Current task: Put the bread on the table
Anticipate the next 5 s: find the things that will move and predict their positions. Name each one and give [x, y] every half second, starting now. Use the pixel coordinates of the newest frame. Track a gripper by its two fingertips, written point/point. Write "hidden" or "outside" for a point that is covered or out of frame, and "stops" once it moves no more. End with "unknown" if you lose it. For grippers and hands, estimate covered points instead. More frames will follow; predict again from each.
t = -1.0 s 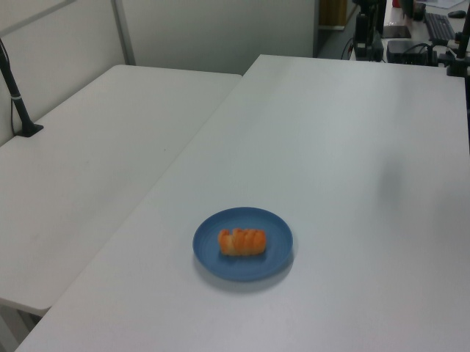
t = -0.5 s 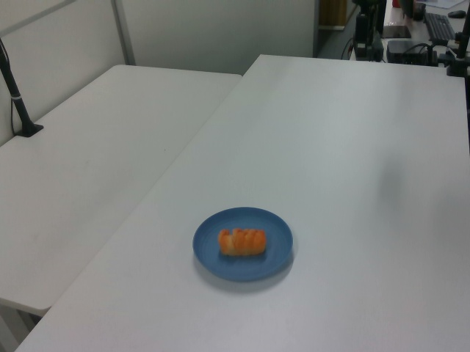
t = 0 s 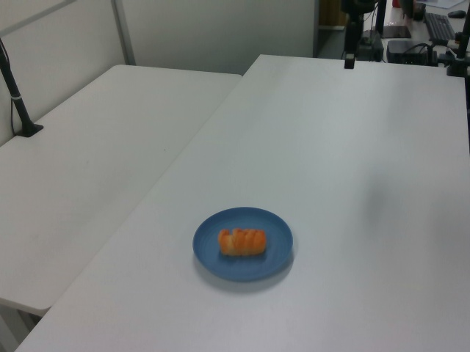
golden bread roll: [242, 242] [242, 242] [242, 242] [242, 242] [242, 242] [242, 243] [238, 231] [245, 176] [268, 129] [291, 111] [305, 102]
gripper: [353, 56]/[349, 68] [313, 99]/[309, 115] [282, 148]/[275, 170] [260, 197]/[255, 223] [254, 218]/[250, 245] [252, 228]/[250, 244] [247, 233]/[247, 236] [253, 171]/[252, 174] [273, 126]/[272, 128] [299, 108]/[298, 109] [314, 98]/[313, 100]

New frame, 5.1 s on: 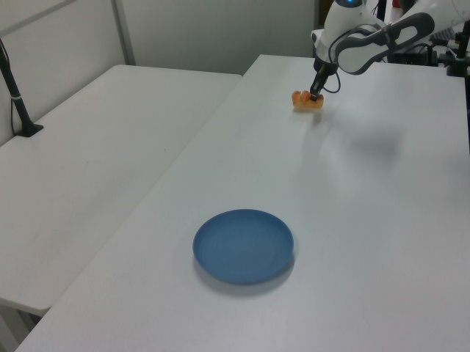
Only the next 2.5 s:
gripper: [314, 96]/[313, 98] [313, 95]/[308, 105] [314, 78]/[305, 94] [316, 64]/[305, 81] [345, 61]/[336, 76] [368, 61]/[358, 75]

